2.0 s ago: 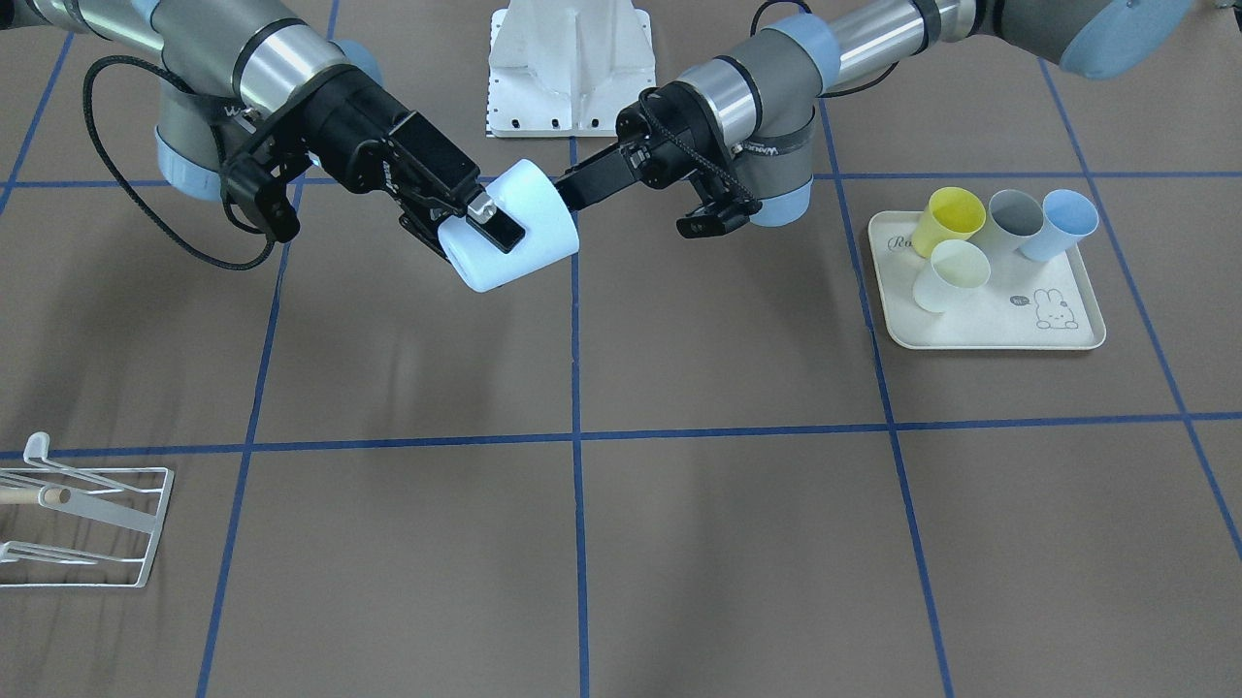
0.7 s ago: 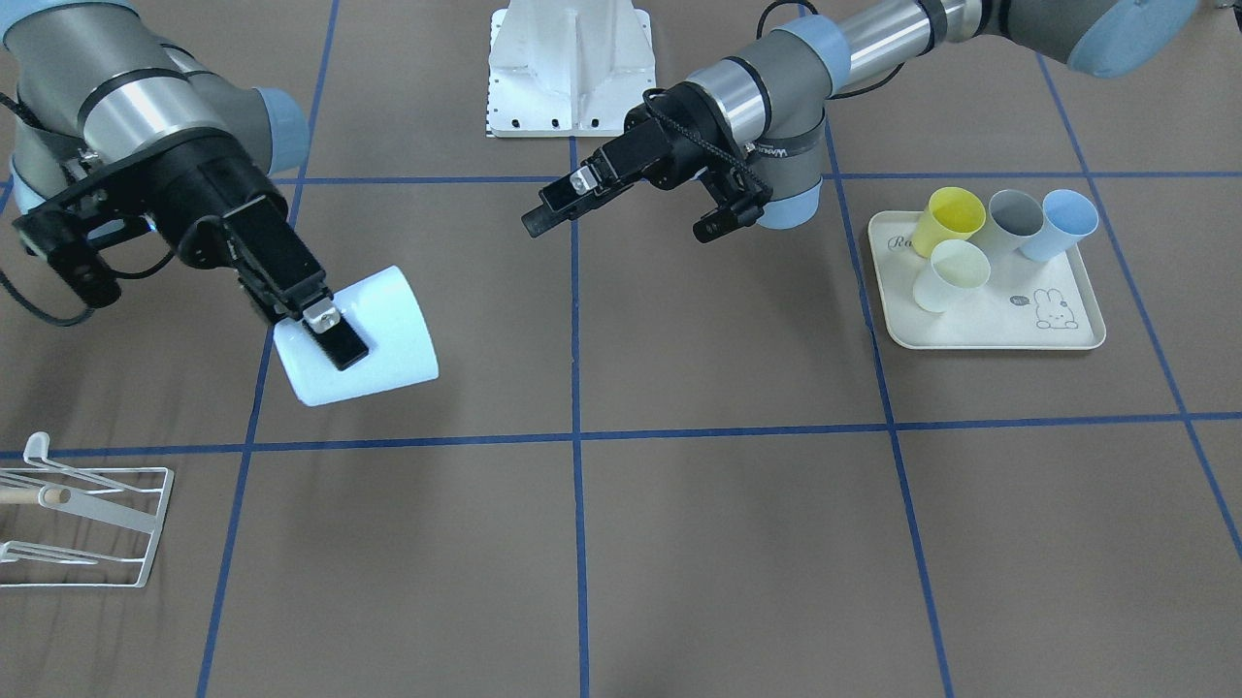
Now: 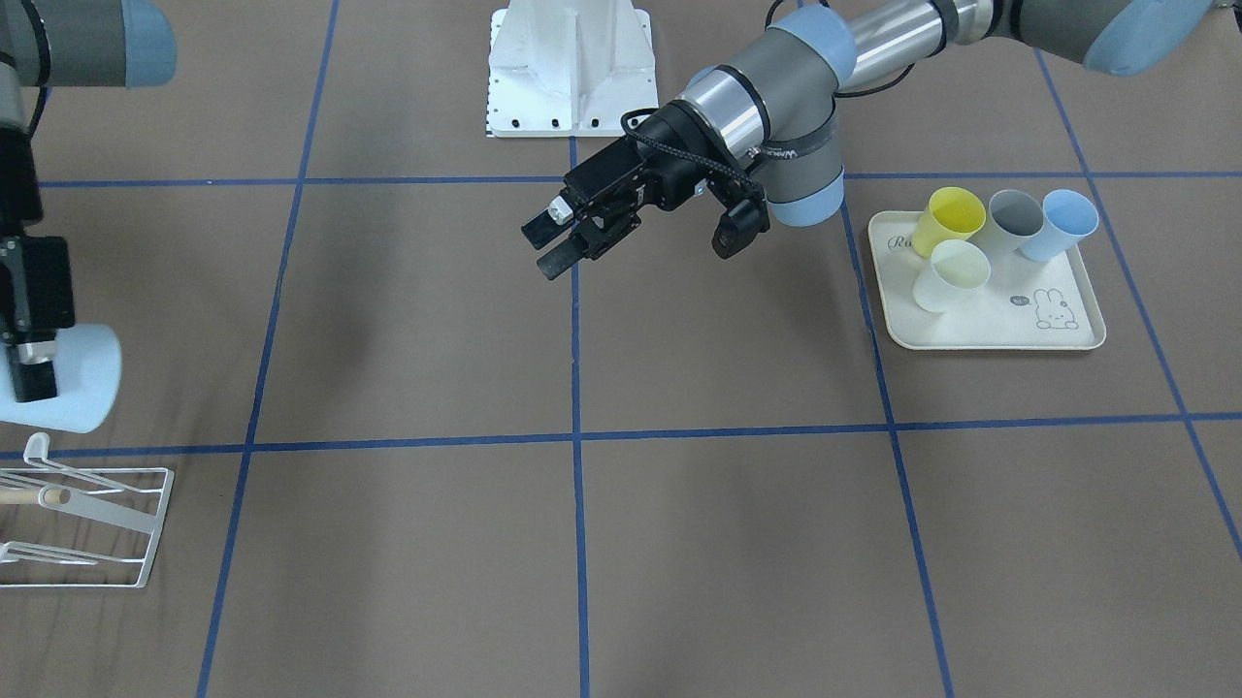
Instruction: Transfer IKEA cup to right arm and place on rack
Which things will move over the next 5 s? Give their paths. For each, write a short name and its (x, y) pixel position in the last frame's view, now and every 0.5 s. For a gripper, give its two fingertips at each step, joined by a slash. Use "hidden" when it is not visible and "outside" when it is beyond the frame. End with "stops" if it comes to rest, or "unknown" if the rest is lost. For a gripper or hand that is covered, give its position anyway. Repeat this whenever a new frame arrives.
light blue cup: (56, 378) (37, 388) (17, 398) (2, 407) (2, 416) (2, 424) (1, 426) hidden hidden hidden (10, 467)
robot's left gripper: (541, 273)/(528, 241) (550, 291)/(525, 261) (578, 284)/(532, 252) (591, 282)/(543, 250) stops
robot's right gripper: (46, 398)/outside outside outside outside outside outside outside outside outside outside outside

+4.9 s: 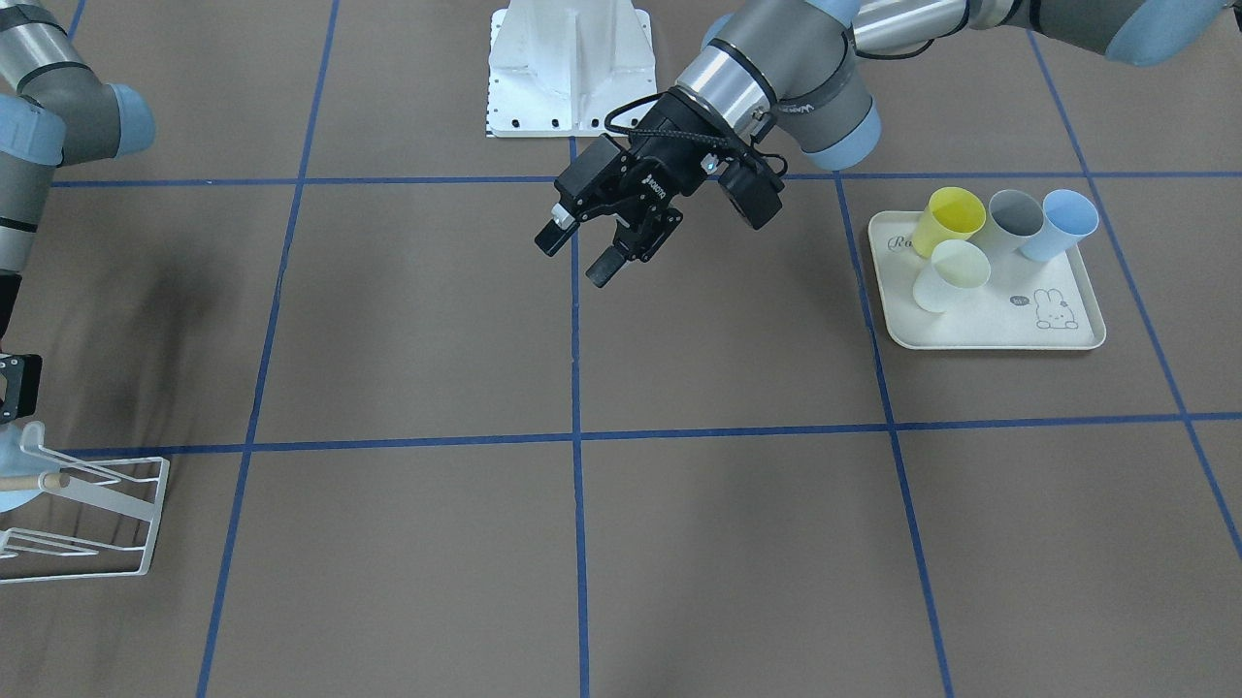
robot's left gripper: (590, 283)/(543, 252) (591, 279)/(544, 247) (659, 249)/(611, 212) (815, 234)/(759, 200) (951, 225)/(890, 199) (996, 237)/(928, 214) (1012, 256)/(946, 229) (1018, 270)/(954, 244) (1009, 277)/(958, 256) (999, 285)/(959, 268) (992, 286)/(966, 276)
robot's right gripper: outside outside outside (47, 304)/outside (172, 257)/(110, 288) (249, 239)/(198, 269) (279, 233)/(230, 262) (293, 230)/(245, 258) stops

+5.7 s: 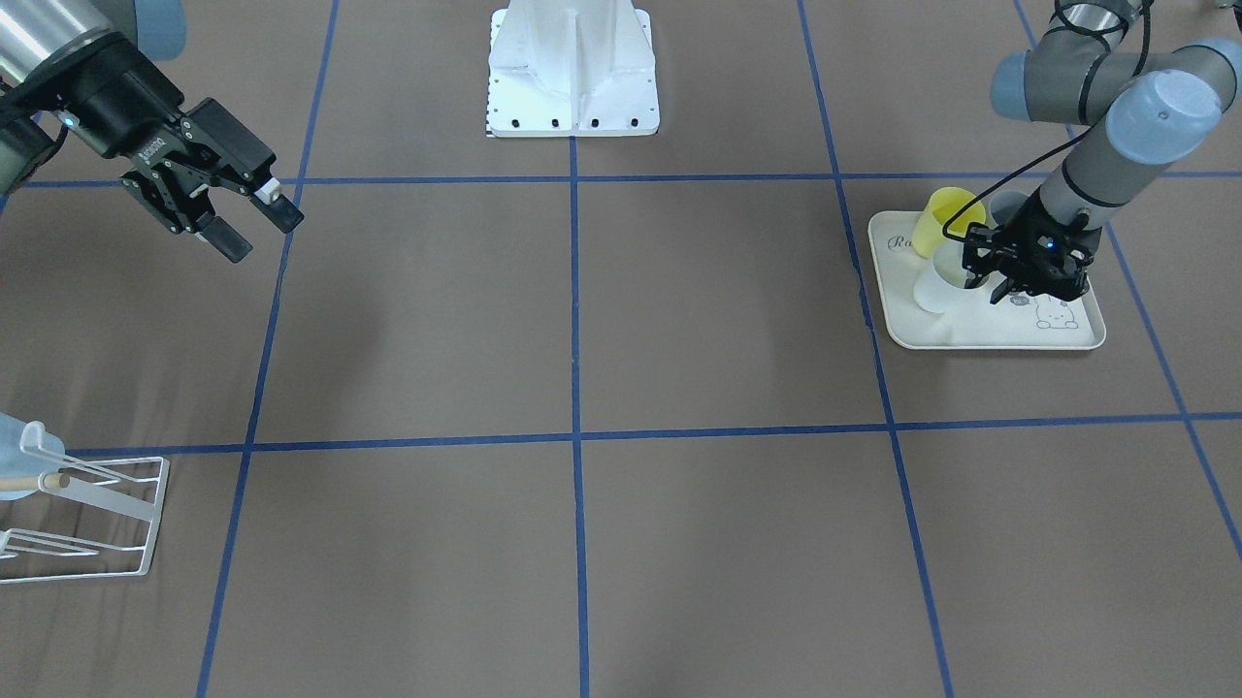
white cup: (951, 277) (951, 277) (951, 277) (951, 277) (955, 275) (954, 292) (949, 328) (900, 333) (816, 316) (732, 298) (666, 285)
robot's left gripper: (991, 299)/(966, 289) (989, 294)/(965, 284) (987, 291)/(967, 282) (985, 291)/(970, 284) (978, 286)/(976, 285) (1028, 287)/(1025, 286) (1042, 325)/(1040, 324) (911, 323)/(910, 323) (801, 293)/(800, 292) (708, 277)/(708, 277) (674, 282)/(675, 281)
robot's right gripper: (298, 229)/(249, 258) (297, 229)/(249, 258) (297, 229)/(248, 258) (297, 229)/(248, 258) (297, 230)/(248, 259) (297, 228)/(248, 257) (298, 224)/(250, 255) (308, 220)/(263, 254) (315, 217)/(279, 255) (344, 210)/(321, 256) (398, 201)/(386, 255)

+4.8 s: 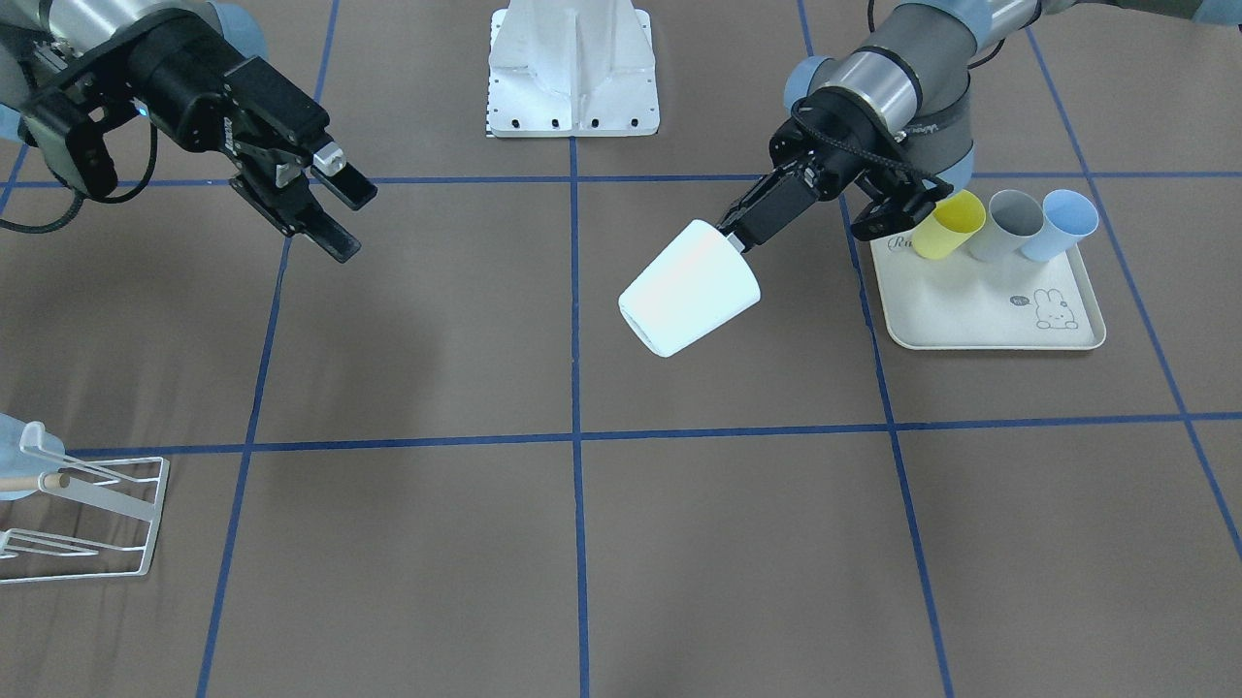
white cup: (689, 289) (642, 281) (595, 274) (553, 260) (525, 243) (512, 233) (500, 224) (494, 220) (489, 223) (483, 229) (380, 270)
robot's left gripper: (696, 278)/(697, 277) (638, 287)/(640, 287) (597, 270)/(598, 270) (561, 248)/(562, 248) (532, 229)/(534, 229) (519, 220)/(520, 220) (513, 216)/(514, 215) (505, 210)/(506, 210) (506, 210)/(509, 210) (505, 209)/(535, 203) (512, 212)/(542, 195)
robot's right gripper: (370, 202)/(353, 253) (434, 196)/(424, 251) (488, 198)/(479, 252) (494, 217)/(484, 267) (493, 222)/(483, 271) (493, 225)/(483, 273) (493, 226)/(484, 273) (493, 227)/(484, 273) (498, 247)/(490, 279) (487, 253)/(480, 285) (426, 293)/(419, 326)

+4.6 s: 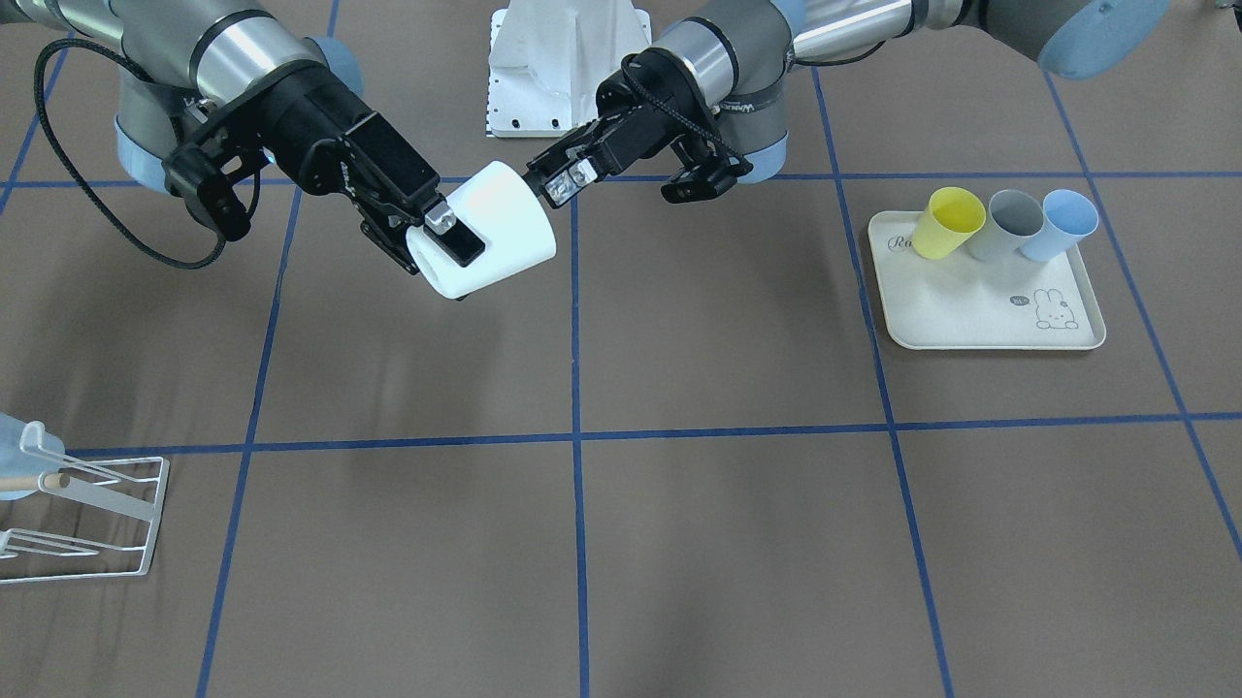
white cup: (481, 231) (348, 282) (215, 333) (100, 378) (59, 395) (17, 412) (24, 415) (33, 416) (35, 417) stops
robot's left gripper: (508, 207)/(544, 199) (517, 217)/(541, 194) (541, 251)/(539, 214) (564, 274)/(539, 235) (615, 253)/(574, 217) (639, 247)/(597, 210) stops
robot's right gripper: (478, 256)/(472, 289) (398, 316)/(385, 347) (243, 395)/(201, 407) (80, 408)/(17, 395) outside outside (17, 445)/outside (31, 449)/outside (33, 451)/outside (38, 451)/outside (42, 452)/outside

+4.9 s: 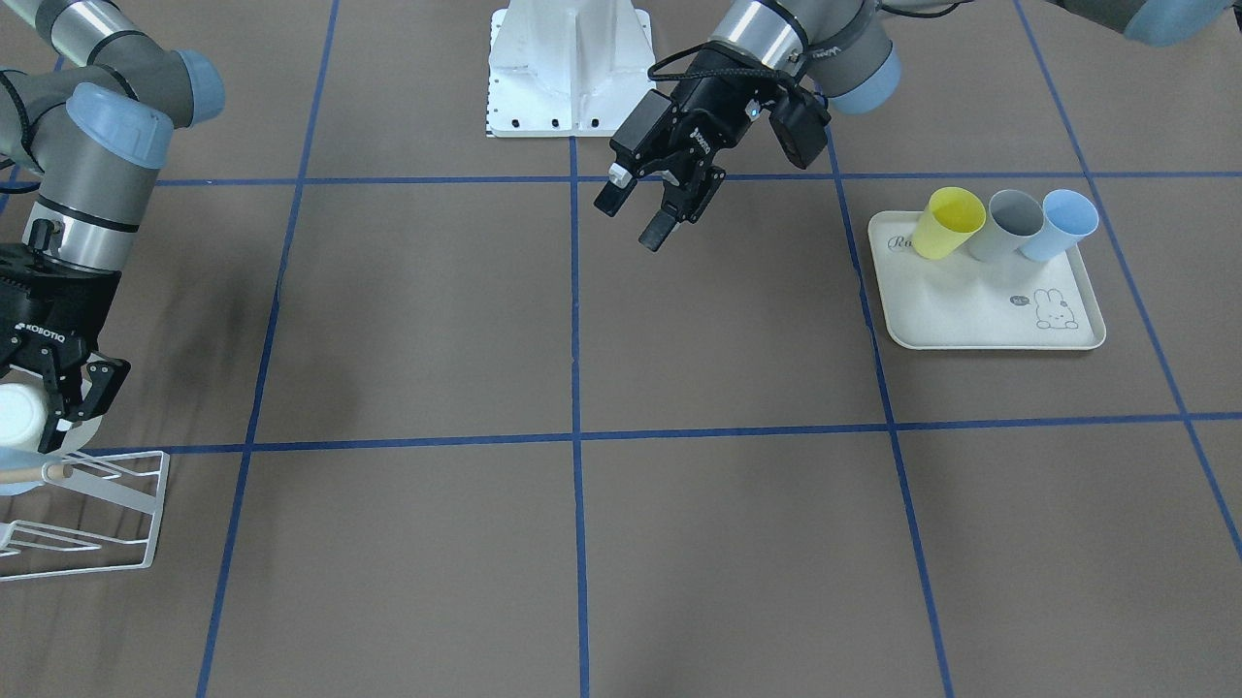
white cup: (41, 417) (51, 421) (62, 426) (73, 430) stops
robot's left gripper: (645, 248)/(604, 215) (645, 248)/(604, 215) (651, 246)/(610, 211) (762, 239)/(709, 206) (972, 231)/(908, 204) (1090, 211)/(1022, 192) (1151, 215)/(1080, 195) (1171, 227)/(1102, 208) (1171, 229)/(1102, 211) (1167, 231)/(1099, 213) (1154, 237)/(1088, 219)
robot's right gripper: (41, 452)/outside (61, 450)/outside (91, 430)/outside (122, 357)/(18, 340) (262, 290)/(167, 295) (354, 233)/(269, 250) (390, 217)/(309, 235) stops

